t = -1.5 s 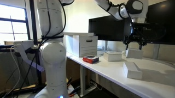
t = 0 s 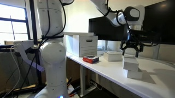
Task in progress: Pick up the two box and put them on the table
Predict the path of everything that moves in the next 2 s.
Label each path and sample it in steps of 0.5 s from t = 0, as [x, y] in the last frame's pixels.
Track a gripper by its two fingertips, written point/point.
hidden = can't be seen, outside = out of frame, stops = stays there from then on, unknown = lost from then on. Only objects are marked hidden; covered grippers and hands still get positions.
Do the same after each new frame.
gripper: [136, 57]/[124, 56] [136, 56]/[123, 55] [133, 51]/[121, 50] [127, 49]/[116, 47] [128, 43]/[116, 42]

